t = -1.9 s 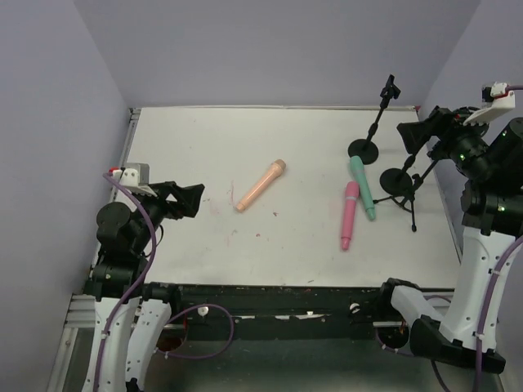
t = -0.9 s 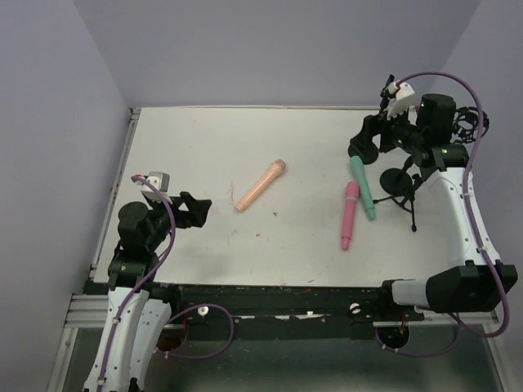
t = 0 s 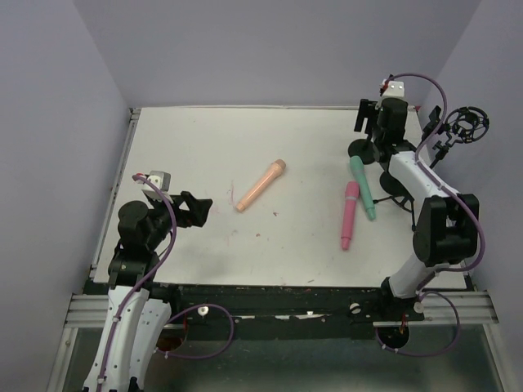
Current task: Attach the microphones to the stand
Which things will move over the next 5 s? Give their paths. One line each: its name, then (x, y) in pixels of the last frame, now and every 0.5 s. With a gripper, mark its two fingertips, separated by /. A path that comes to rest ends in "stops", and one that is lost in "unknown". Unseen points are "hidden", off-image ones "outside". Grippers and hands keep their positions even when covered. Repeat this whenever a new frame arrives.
black round-base microphone stand: (374, 122) (374, 122) (373, 120) (363, 112) (328, 144) (300, 172) (289, 188) stops
robot's left gripper: (186, 195)/(212, 199) (186, 195)/(212, 198) (186, 194)/(212, 198) (187, 195)/(213, 199) (188, 194)/(213, 199) (189, 193)/(214, 199) (190, 193)/(215, 199) (193, 194)/(217, 200) (209, 197)/(231, 201) (232, 182)/(257, 189) (245, 183)/(268, 191)
robot's right gripper: (362, 117)/(388, 119) (369, 115)/(391, 118) (373, 107)/(384, 108) (371, 84)/(375, 84) (331, 114)/(333, 112) (283, 165)/(284, 162) (283, 187)/(284, 180) (290, 191)/(294, 170) (305, 194)/(311, 170) (316, 207)/(325, 189) (320, 207)/(328, 190)

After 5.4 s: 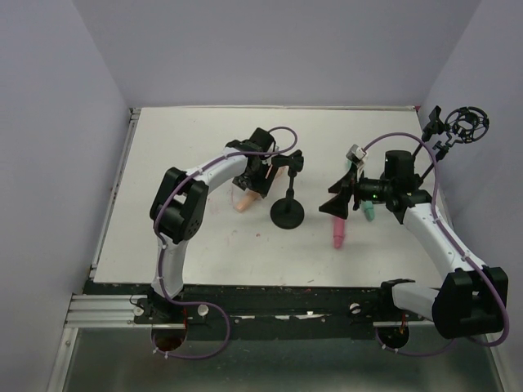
peach microphone: (261, 185) (261, 185) (259, 184) (242, 159) (266, 133) (290, 109) (322, 118) (346, 122) (350, 122) (347, 123) (347, 129)
robot's left gripper: (245, 190)/(264, 197) (247, 195)/(260, 200) (246, 196)/(256, 200) (233, 176)/(244, 177) (222, 140)/(234, 142) (288, 134)/(297, 140) (329, 145)/(338, 150) (341, 147)/(350, 152) (346, 147)/(355, 152) (309, 157)/(329, 173) (321, 101)/(341, 114)
robot's right gripper: (320, 207)/(328, 190) (321, 206)/(330, 189) (324, 205)/(332, 188) (330, 196)/(336, 175) (339, 165)/(342, 140) (341, 139)/(336, 118) (344, 134)/(335, 117) (342, 137)/(332, 125) (338, 135)/(333, 130) (336, 136)/(332, 130) (337, 145)/(333, 137)

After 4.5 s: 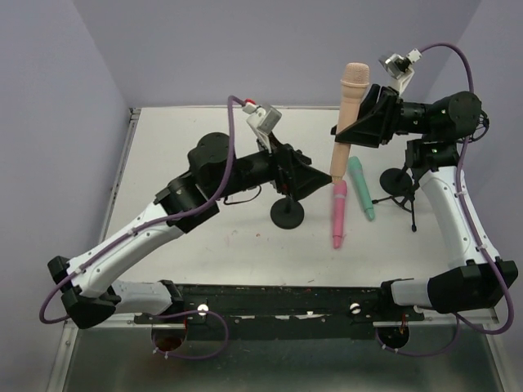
peach microphone: (347, 122) (347, 129) (346, 135) (340, 137) (333, 140) (289, 155) (236, 178) (220, 188) (223, 189) (227, 190) (230, 191)
robot's left gripper: (311, 159)/(332, 174) (319, 101)/(339, 114) (342, 115)/(359, 125) (350, 111)/(364, 120) (351, 118)/(358, 123) (259, 138)/(268, 148) (229, 165)/(240, 174) (219, 167)/(229, 174) (225, 168)/(236, 176) (230, 179)/(241, 187) (233, 176)/(243, 184)
robot's right gripper: (336, 136)/(332, 130) (337, 145)/(333, 137) (336, 148)/(332, 141) (336, 149)/(331, 142) (339, 155)/(328, 137) (328, 133)/(317, 134) (345, 120)/(330, 105) (328, 78)/(337, 51) (326, 159)/(326, 123) (298, 176)/(296, 144) (292, 177)/(290, 148)

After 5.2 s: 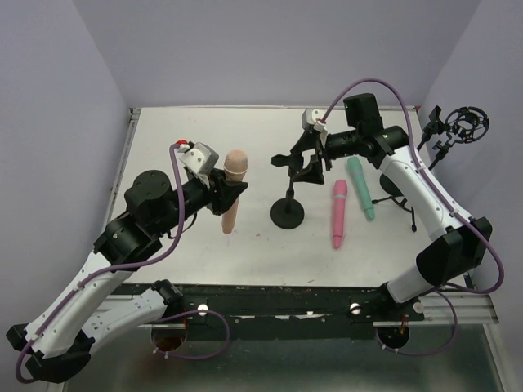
peach microphone: (233, 191) (237, 187) (250, 170) (265, 152) (274, 154) (277, 155) (276, 156) (277, 157) (279, 158) (275, 161) (271, 164)
black round-base microphone stand: (288, 191) (288, 191) (287, 193) (286, 195) (285, 197) (285, 198) stops
robot's left gripper: (237, 175)/(248, 183) (242, 171)/(252, 180) (253, 153)/(263, 162) (274, 136)/(283, 144) (280, 138)/(289, 146) (283, 139)/(292, 146) (282, 140)/(291, 147) (283, 141)/(292, 148) (284, 142)/(293, 150) (276, 138)/(298, 156) (263, 141)/(286, 162)
robot's right gripper: (291, 179)/(290, 152) (290, 176)/(289, 155) (290, 171)/(289, 162) (291, 173)/(290, 163) (291, 173)/(290, 163) (292, 173)/(291, 162) (291, 173)/(290, 162) (291, 173)/(290, 163) (292, 179)/(289, 159) (295, 180)/(292, 157) (300, 183)/(296, 157)

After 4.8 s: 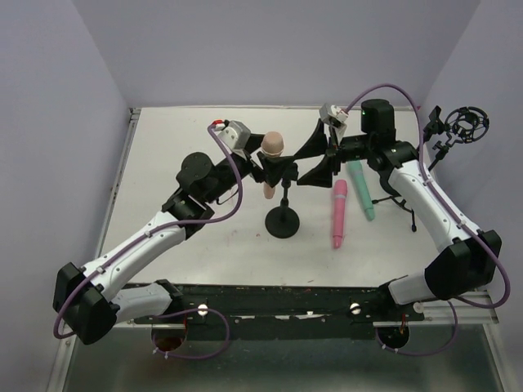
peach microphone: (271, 164) (271, 164) (271, 164) (271, 164) (271, 164) (262, 158) (264, 167) stops
robot's left gripper: (271, 137)/(294, 156) (239, 160)/(263, 182) (226, 204)/(246, 220) (220, 208)/(240, 221) (226, 211)/(245, 222) (229, 211)/(249, 223) (247, 217)/(268, 231) (261, 214)/(285, 228) (269, 213)/(294, 224) (273, 204)/(296, 211) (278, 193)/(289, 195)
robot's right gripper: (297, 181)/(294, 158) (304, 193)/(303, 165) (300, 204)/(298, 179) (286, 193)/(285, 174) (283, 203)/(282, 193) (274, 200)/(274, 197) (271, 208)/(272, 201) (284, 220)/(287, 196) (301, 211)/(307, 187) (307, 210)/(312, 187) (311, 210)/(315, 188)

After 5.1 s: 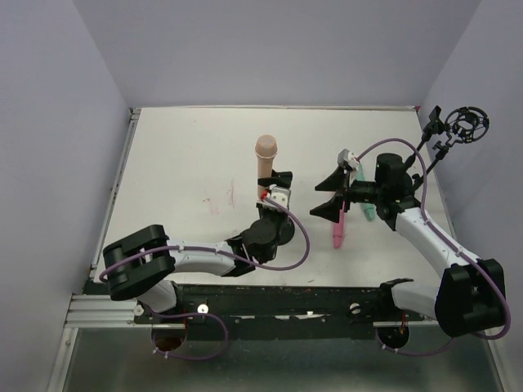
peach microphone: (265, 168) (247, 158) (175, 111) (145, 87) (144, 94) (143, 101) stops
black round-base microphone stand: (278, 209) (261, 198) (196, 158) (171, 136) (172, 140) (172, 144) stops
robot's left gripper: (279, 192)/(286, 193) (266, 180)/(270, 181) (186, 135)/(189, 135) (171, 119)/(174, 119) (170, 127)/(179, 128) (160, 134)/(186, 136) (154, 155)/(184, 156) (187, 188)/(212, 196) (191, 197)/(216, 206) stops
robot's right gripper: (311, 210)/(315, 188) (311, 211)/(316, 189) (312, 217)/(314, 195) (312, 224)/(314, 203) (312, 226)/(314, 206) (314, 228)/(314, 206) (322, 220)/(322, 195) (350, 200)/(365, 177) (380, 187)/(402, 175) (399, 184)/(427, 180) (415, 168)/(440, 170)

